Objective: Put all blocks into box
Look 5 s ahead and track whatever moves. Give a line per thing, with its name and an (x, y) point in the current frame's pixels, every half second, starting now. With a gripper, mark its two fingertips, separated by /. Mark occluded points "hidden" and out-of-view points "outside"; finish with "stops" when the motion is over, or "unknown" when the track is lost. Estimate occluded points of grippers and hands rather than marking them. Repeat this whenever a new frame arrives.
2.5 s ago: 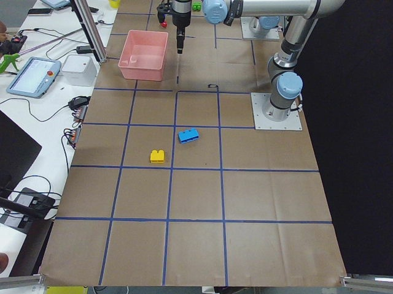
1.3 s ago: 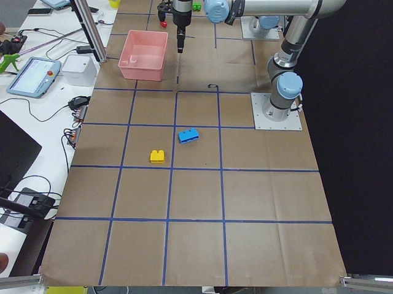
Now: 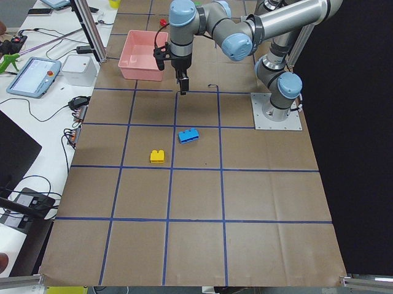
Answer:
blue block: (189, 135) (189, 135) (189, 135) (189, 135) (189, 135) (189, 135) (189, 135) (189, 135) (189, 135) (186, 131) (177, 116)
green block: (196, 7) (196, 7) (196, 7) (196, 7) (196, 7) (196, 7) (196, 7) (196, 6) (196, 5) (193, 4) (183, 3)
robot's left gripper: (183, 95)/(179, 80) (187, 105)/(182, 89) (189, 117)/(183, 102) (184, 133)/(179, 118) (181, 140)/(177, 126) (183, 143)/(178, 129) (185, 143)/(181, 129) (187, 144)/(183, 130) (186, 142)/(183, 132) (186, 141)/(183, 131) (178, 132)/(175, 122)
robot's right gripper: outside outside outside outside (195, 2)/outside (198, 6)/outside (197, 7)/(197, 1) (197, 9)/(197, 3) (197, 10)/(197, 5) (196, 5)/(196, 1) outside

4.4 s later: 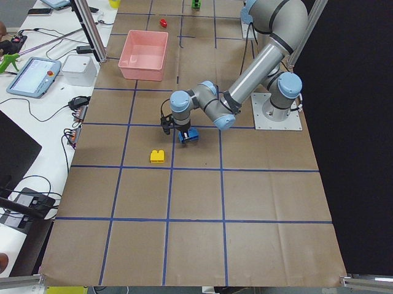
blue block: (189, 135) (179, 120) (170, 105) (159, 88) (147, 69) (139, 64) (135, 58) (136, 53) (137, 56) (138, 60) (139, 63)
green block: (196, 4) (185, 3) (175, 2) hidden hidden hidden (155, 61) (155, 61) (156, 62) stops
robot's left gripper: (186, 141)/(183, 132) (181, 136)/(178, 126) (167, 116)/(165, 106) (155, 92)/(155, 82) (141, 74)/(144, 65) (131, 68)/(135, 60) (128, 61)/(132, 54) (133, 53)/(135, 46) (138, 57)/(140, 50) (135, 52)/(138, 42) (130, 60)/(132, 48)
robot's right gripper: (197, 8)/(196, 3) outside outside (170, 13)/(167, 15) (155, 25)/(151, 27) (155, 33)/(149, 36) (157, 29)/(151, 30) (160, 11)/(156, 7) (164, 8)/(165, 1) (164, 14)/(169, 7) (162, 21)/(170, 14)

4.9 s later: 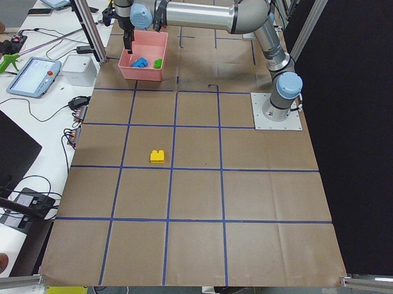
yellow block: (157, 157) (157, 157) (157, 157) (157, 157) (157, 157) (157, 157) (157, 157) (157, 157) (157, 157) (155, 155) (150, 148)
red block: hidden hidden (163, 23) (164, 20) (166, 16) (167, 12) (161, 8) (142, 23) (140, 34) (140, 42) (141, 45)
robot's left gripper: (131, 55)/(133, 43) (133, 85)/(136, 71) (144, 124)/(146, 107) (156, 151)/(157, 134) (155, 161)/(156, 144) (152, 161)/(153, 145) (156, 162)/(157, 147) (158, 163)/(159, 148) (157, 162)/(158, 152) stops
robot's right gripper: (162, 19)/(169, 12) (160, 22)/(168, 16) (161, 24)/(168, 18) (163, 27)/(170, 20) (165, 27)/(169, 23) (168, 19)/(170, 16) (163, 12)/(165, 9) (143, 28)/(144, 26) (139, 44)/(139, 42) (142, 41)/(142, 36) (147, 29)/(149, 24)

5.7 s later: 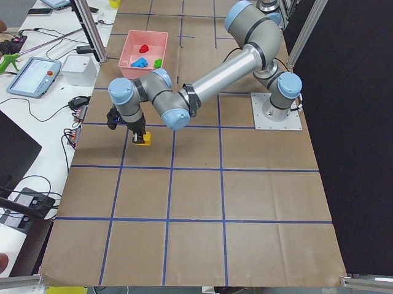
yellow block: (143, 139) (141, 110) (139, 80) (138, 51) hidden hidden hidden hidden hidden hidden hidden
robot's left gripper: (143, 142)/(144, 135) (133, 109)/(134, 102) (134, 69)/(134, 63) (139, 54)/(137, 48) (142, 59)/(139, 53) (141, 52)/(139, 40) (151, 50)/(152, 39) (170, 55)/(173, 44) (181, 47)/(184, 34) stops

